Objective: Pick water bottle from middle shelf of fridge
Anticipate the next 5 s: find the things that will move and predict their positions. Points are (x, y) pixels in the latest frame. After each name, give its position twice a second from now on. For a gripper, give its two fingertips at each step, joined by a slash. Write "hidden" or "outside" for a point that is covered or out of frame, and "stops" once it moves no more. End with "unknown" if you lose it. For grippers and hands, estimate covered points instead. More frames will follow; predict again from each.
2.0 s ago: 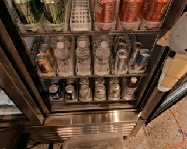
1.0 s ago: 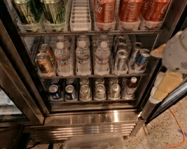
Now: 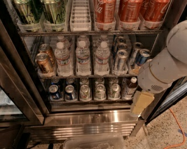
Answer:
robot gripper: (132, 116)/(131, 71) (123, 122)/(127, 79) (112, 120)/(123, 80) (100, 115)/(120, 77) (97, 108)/(122, 74) (96, 106)/(122, 74) (94, 102)/(124, 72) (89, 96)/(121, 68) (85, 90)/(119, 66) (82, 85)/(118, 63) (84, 80)/(116, 61)

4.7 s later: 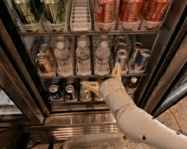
robot gripper: (82, 83)/(118, 63) (86, 78)/(115, 61) (90, 73)/(116, 59) (93, 70)/(117, 58) (94, 69)/(115, 59) (92, 66)/(112, 58) (92, 64)/(111, 57) (92, 64)/(111, 57) (92, 64)/(111, 56) (93, 63)/(110, 57) (93, 64)/(110, 58)

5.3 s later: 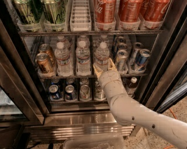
clear water bottle with white cap: (102, 59) (101, 59) (100, 58) (99, 57) (99, 56) (101, 54) (100, 54) (101, 57) (106, 64) (107, 69) (102, 73)
robot gripper: (94, 64)/(110, 58) (94, 64)/(109, 58) (93, 63)/(108, 57) (93, 61)/(107, 56) (92, 59)/(107, 54) (93, 58)/(109, 53) (92, 60)/(108, 52) (93, 64)/(110, 55) (97, 72)/(115, 62) (98, 80)/(117, 67) (95, 85)/(112, 70)

